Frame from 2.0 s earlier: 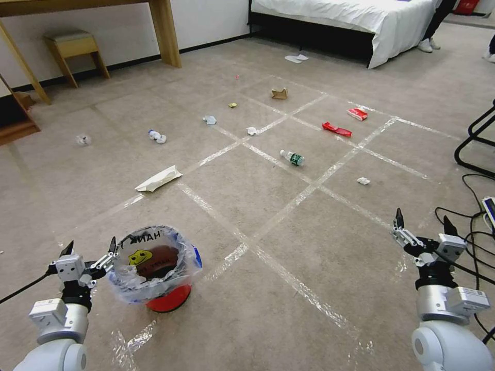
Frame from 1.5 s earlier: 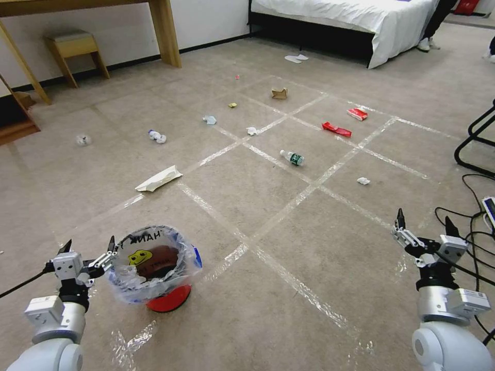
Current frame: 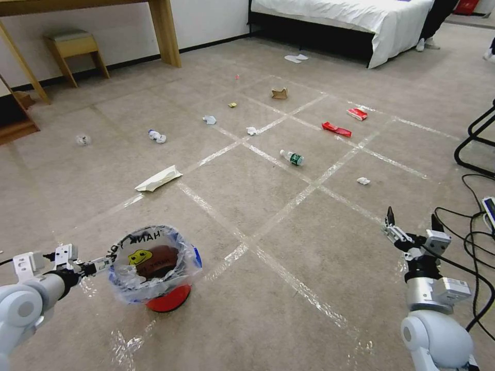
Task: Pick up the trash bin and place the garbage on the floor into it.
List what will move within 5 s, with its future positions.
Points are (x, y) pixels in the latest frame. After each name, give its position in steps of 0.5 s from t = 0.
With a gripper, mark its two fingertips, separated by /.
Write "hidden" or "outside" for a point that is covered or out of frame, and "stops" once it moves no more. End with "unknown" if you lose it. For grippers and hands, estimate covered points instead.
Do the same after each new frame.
red trash bin with plastic liner: (156, 267) (155, 268) (154, 268) (153, 268) (151, 269) (148, 270) (143, 266) (139, 254) stops
clear water bottle with green label: (292, 158) (292, 158) (292, 158) (292, 158) (292, 158) (292, 158) (292, 158) (292, 158) (292, 159) (293, 164) (295, 170)
robot's left gripper: (84, 265)/(117, 256) (96, 265)/(127, 256) (102, 268)/(131, 258) (106, 270)/(127, 263) (112, 265)/(117, 263) (113, 266)/(115, 265) (107, 254)/(109, 253) (97, 247)/(99, 246) (99, 248)/(101, 247) stops

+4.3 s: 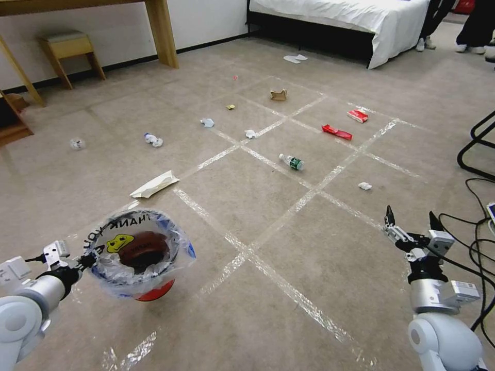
clear water bottle with green label: (292, 162) (294, 167) (296, 174) (298, 182) (302, 192) (306, 205) (310, 220) (314, 235) (316, 244) (317, 252) (319, 264)
crumpled white paper: (251, 134) (251, 138) (252, 143) (253, 148) (253, 155) (254, 164) (255, 174) (256, 184) (256, 191) (256, 196) (256, 203)

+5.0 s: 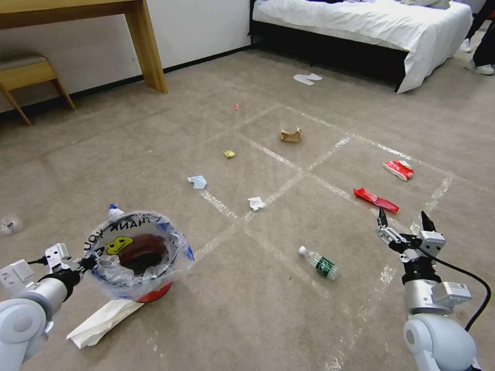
red trash bin with plastic liner: (139, 256) (141, 257) (142, 257) (142, 259) (145, 260) (138, 264) stops
robot's left gripper: (102, 250)/(103, 249) (103, 252)/(105, 251) (104, 252)/(106, 251) (105, 253)/(107, 252) (108, 254)/(110, 253) (101, 258)/(103, 257) stops
robot's right gripper: (424, 214)/(382, 209) (427, 213)/(385, 208) (425, 213)/(383, 208) (404, 214)/(366, 216) (377, 253)/(348, 264) (344, 273)/(322, 288) (347, 273)/(326, 289) (339, 270)/(320, 287) (333, 260)/(315, 277) (328, 264)/(318, 274) (327, 264)/(323, 268)

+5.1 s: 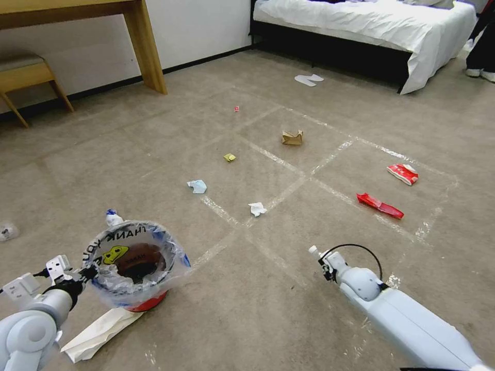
red trash bin with plastic liner: (137, 266) (139, 258) (150, 261) (159, 263) (158, 264) (156, 262) stops
clear water bottle with green label: (329, 265) (332, 215) (278, 180) (221, 160) (161, 197) (143, 218) (149, 221) (150, 221) (150, 233) (158, 270) (157, 270)
robot's left gripper: (99, 260)/(101, 259) (101, 253)/(103, 252) (112, 251)/(114, 251) (124, 253)/(125, 252) (122, 253)/(124, 252) (121, 252)/(123, 251) stops
robot's right gripper: (329, 263)/(324, 266) (333, 215)/(326, 218) (287, 166)/(279, 168) (212, 162)/(205, 164) (155, 196)/(146, 199) (142, 217)/(134, 221) (148, 216)/(141, 220) (150, 215)/(143, 219) (155, 218)/(136, 229) (159, 220)/(128, 239) (160, 207)/(127, 225)

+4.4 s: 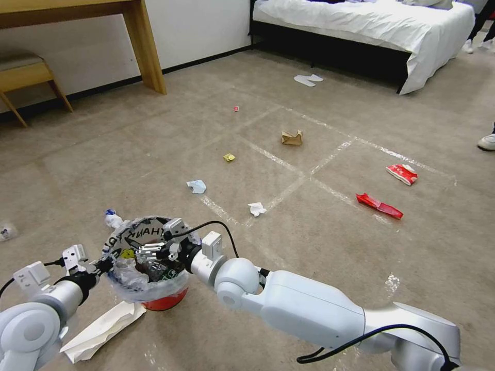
red trash bin with plastic liner: (153, 263) (153, 263) (153, 263) (155, 262) (150, 263) (147, 264) (145, 264) (143, 264) stops
clear water bottle with green label: (158, 271) (157, 270) (157, 270) (158, 269) (152, 271) (148, 273) (147, 273) stops
crumpled white paper: (257, 209) (257, 209) (257, 209) (257, 209) (257, 209) (257, 209) (257, 209) (257, 212) (257, 221) (257, 229) (258, 240)
robot's left gripper: (118, 252)/(120, 251) (118, 253)/(120, 252) (117, 253)/(119, 252) (118, 253)/(120, 252) (111, 254)/(112, 254) (108, 254)/(110, 254) (107, 257)/(109, 256) (103, 258)/(105, 257) stops
robot's right gripper: (160, 219)/(128, 238) (160, 215)/(128, 234) (171, 152)/(135, 163) (299, 80)/(269, 81) (402, 92)/(367, 92) (455, 150)/(409, 144) (423, 189)/(380, 183) (410, 200)/(368, 197) (405, 201)/(363, 198) (400, 199)/(360, 196) (399, 200)/(359, 197)

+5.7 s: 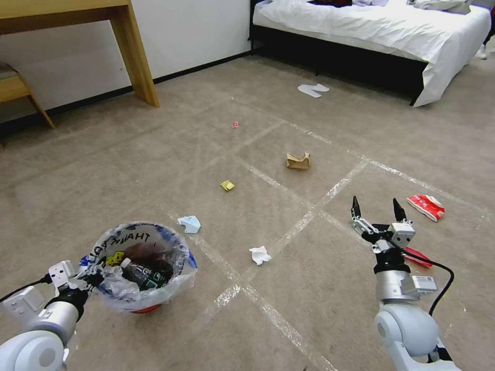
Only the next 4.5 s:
red trash bin with plastic liner: (142, 267) (140, 267) (140, 268) (139, 269) (141, 268) (138, 270) (134, 273) stops
clear water bottle with green label: (143, 274) (142, 275) (141, 276) (141, 277) (143, 276) (140, 278) (136, 281) stops
crumpled white paper: (260, 255) (260, 256) (260, 262) (261, 270) stops
robot's left gripper: (103, 260)/(105, 259) (102, 260)/(103, 259) (99, 261)/(101, 260) (100, 262)/(101, 261) (101, 261)/(103, 261) (104, 261)/(106, 260) (95, 265)/(97, 264) (90, 266)/(91, 265) stops
robot's right gripper: (395, 201)/(356, 198) (391, 200)/(352, 198) (391, 199)/(352, 197) (391, 197)/(352, 195) (370, 200)/(336, 196) (303, 250)/(276, 248) (285, 266)/(259, 269) (268, 273)/(243, 279) (272, 270)/(249, 276) (270, 269)/(254, 273)

